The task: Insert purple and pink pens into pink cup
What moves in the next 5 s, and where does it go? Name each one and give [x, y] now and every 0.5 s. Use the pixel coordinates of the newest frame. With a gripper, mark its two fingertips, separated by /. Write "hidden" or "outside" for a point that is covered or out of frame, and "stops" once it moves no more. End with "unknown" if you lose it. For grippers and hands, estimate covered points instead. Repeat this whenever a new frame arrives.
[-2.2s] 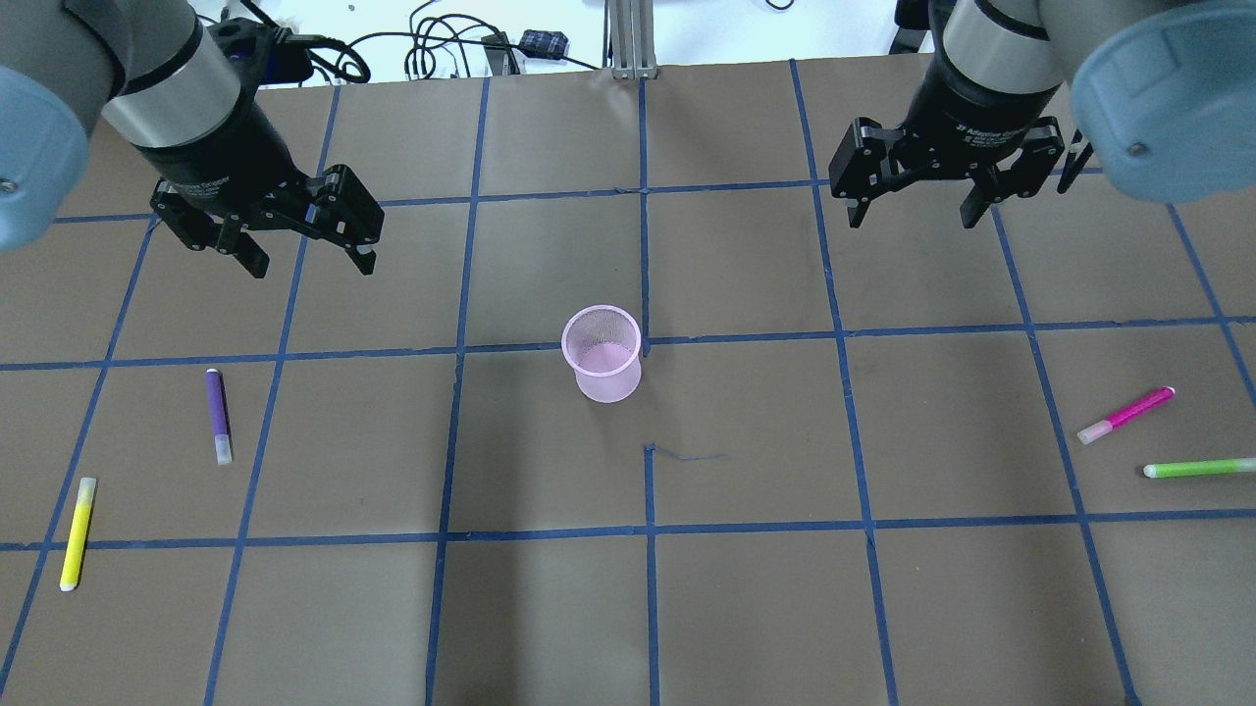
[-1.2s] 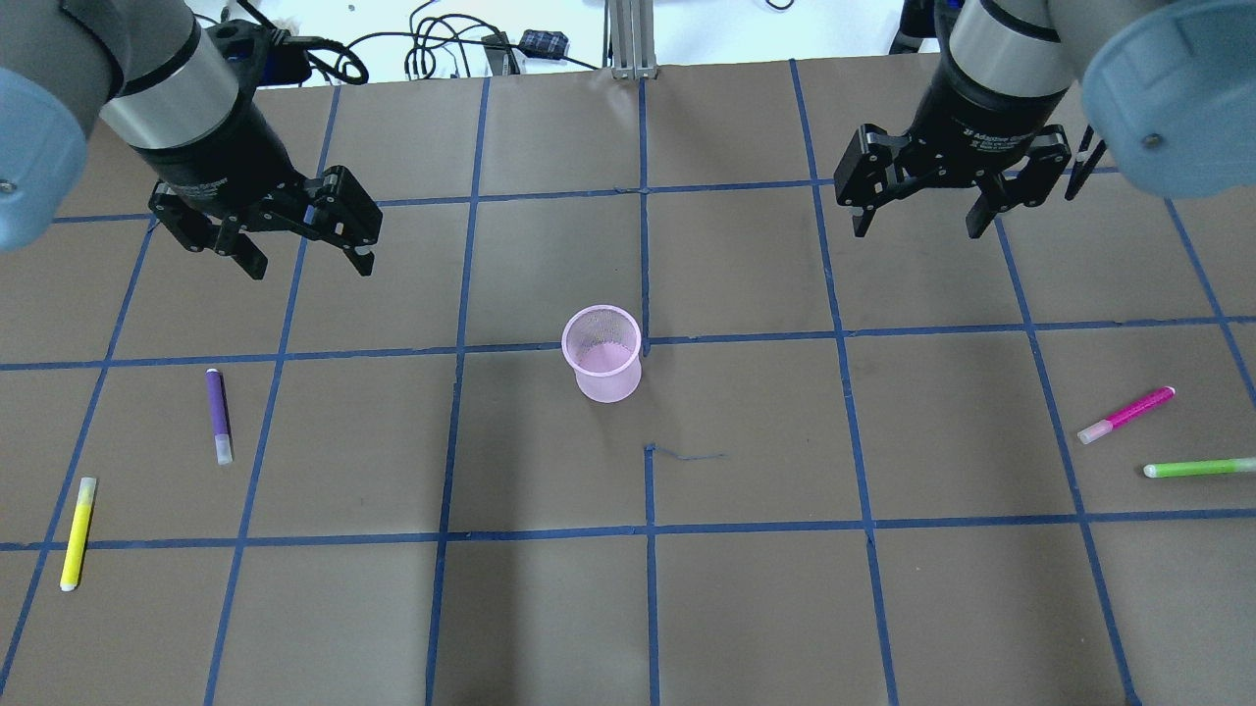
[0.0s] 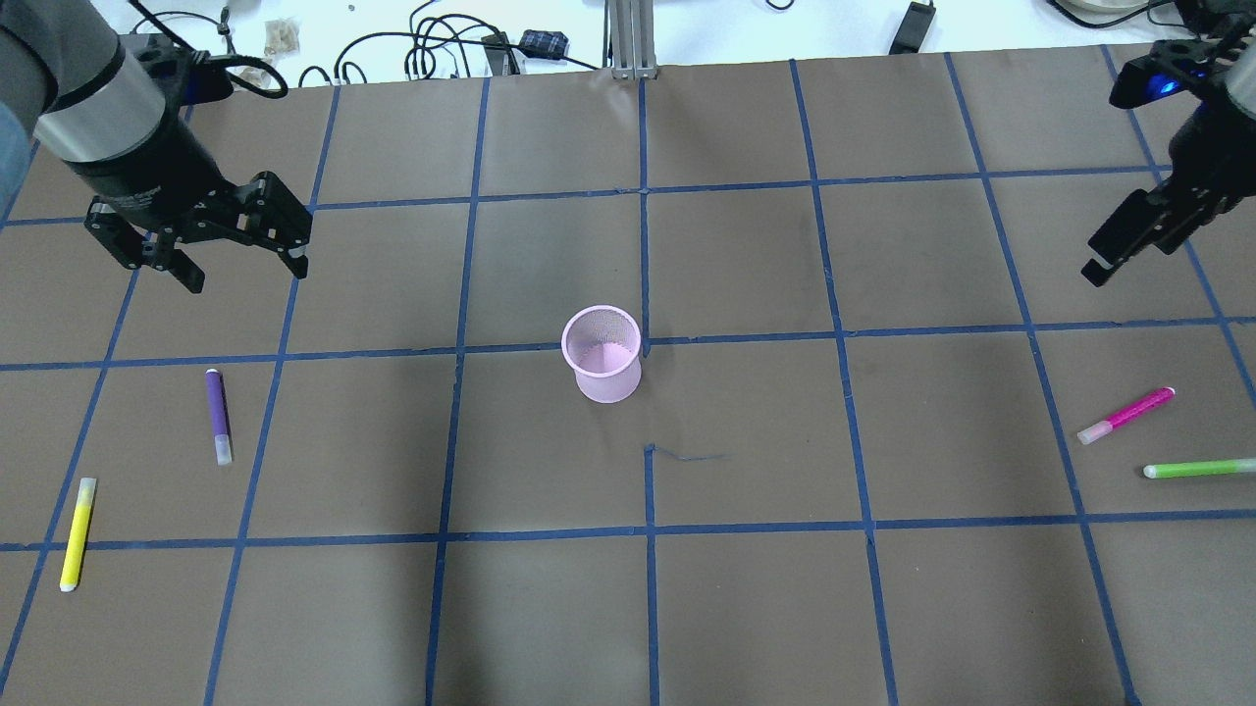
purple pen: [218, 416] [218, 416] [218, 416] [218, 416] [218, 416] [218, 416] [222, 414] [227, 412] [204, 362] [200, 350] [199, 346]
pink pen: [1127, 414] [1127, 414] [1127, 414] [1127, 414] [1127, 414] [1127, 414] [1127, 414] [1127, 414] [1130, 412] [1075, 364] [1009, 307]
robot's left gripper: [211, 284]/[306, 271] [161, 301]/[245, 280] [153, 346]/[227, 320] [159, 372]/[226, 345] [175, 384]/[240, 356] [192, 390]/[246, 366] [202, 388]/[243, 371] [219, 380]/[231, 375] [194, 326]/[207, 321] [186, 307]/[199, 302] [186, 306]/[198, 301]
robot's right gripper: [1090, 276]/[1157, 246] [1177, 318]/[1197, 270] [1206, 361]/[1174, 303] [1191, 375]/[1132, 320] [1176, 393]/[1119, 341] [1184, 396]/[1127, 344] [1183, 410]/[1128, 359] [1174, 419]/[1132, 377] [1160, 401]/[1147, 388] [1161, 361]/[1152, 349] [1066, 284]/[1059, 271]

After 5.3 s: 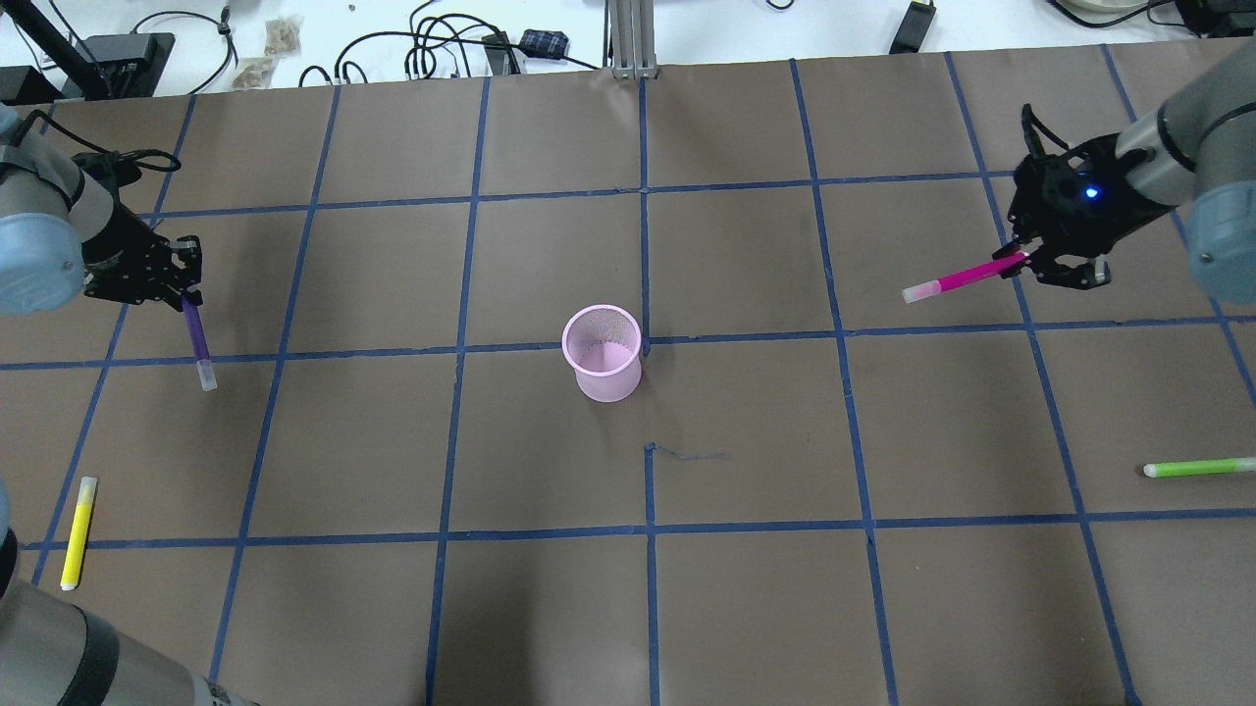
purple pen: [198, 343] [199, 343] [200, 343] [200, 343] [200, 343] [200, 343] [223, 325] [305, 273] [402, 245] [487, 236] [557, 263]
pink pen: [970, 273] [744, 277] [618, 308] hidden hidden hidden hidden [612, 349] stops
robot's left gripper: [186, 306]/[199, 301] [186, 306]/[199, 301] [188, 307]/[201, 302] [189, 307]/[202, 302] [190, 307]/[203, 303] [190, 307]/[203, 302] [194, 295]/[207, 290] [293, 231]/[307, 226] [411, 184]/[425, 180] [507, 192]/[521, 188] [550, 216]/[564, 211]
robot's right gripper: [957, 269]/[951, 255] [780, 274]/[777, 259] [664, 312]/[664, 297] [673, 316]/[672, 301] [676, 321]/[673, 306] [655, 316]/[652, 300] [658, 321]/[647, 260] [728, 277]/[727, 193] [840, 245]/[872, 164] [845, 238]/[927, 187] [841, 224]/[945, 209]

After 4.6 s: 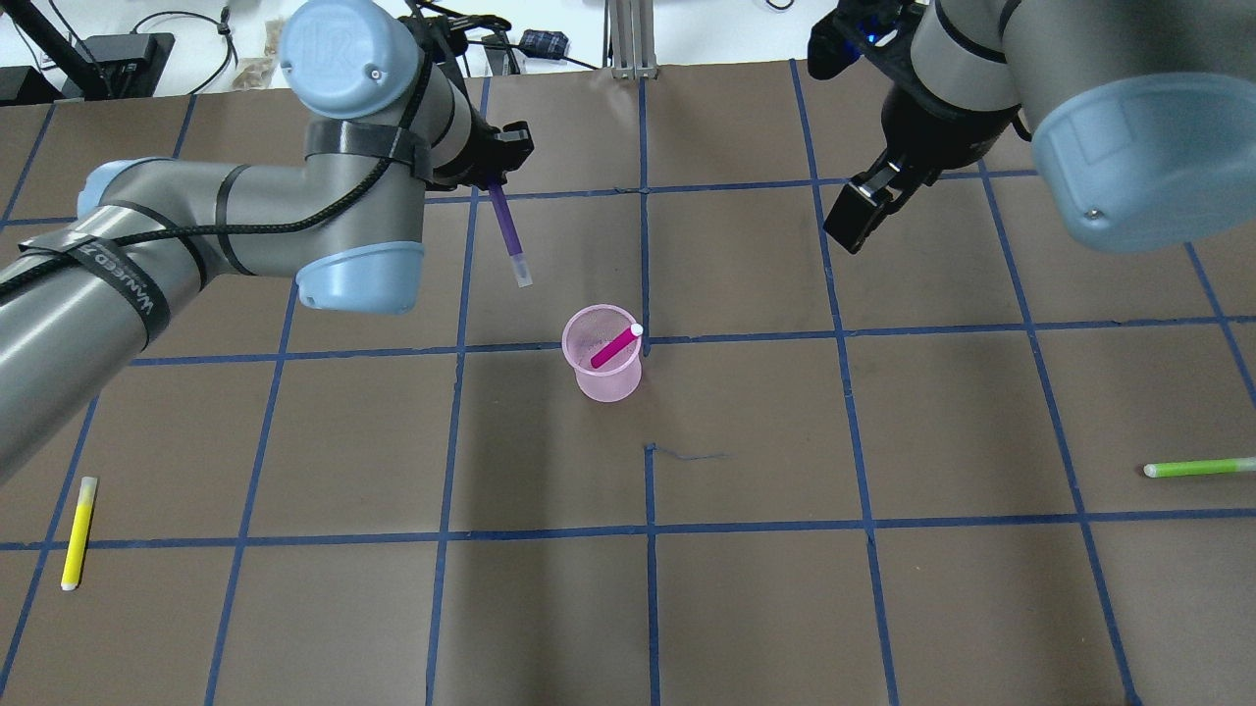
purple pen: [508, 233] [573, 273] [584, 290] [589, 310] [585, 328] [591, 343] stops
robot's left gripper: [522, 200]/[536, 195] [553, 223]/[566, 218] [559, 242]/[573, 237] [563, 254]/[576, 249] [560, 266]/[576, 260] [548, 272]/[603, 253] [507, 247]/[584, 225] [399, 213]/[487, 193] [295, 240]/[391, 235] [273, 287]/[371, 285] [263, 299]/[360, 296]
robot's right gripper: [843, 233]/[933, 191] [841, 220]/[949, 216] [842, 221]/[951, 227] stops

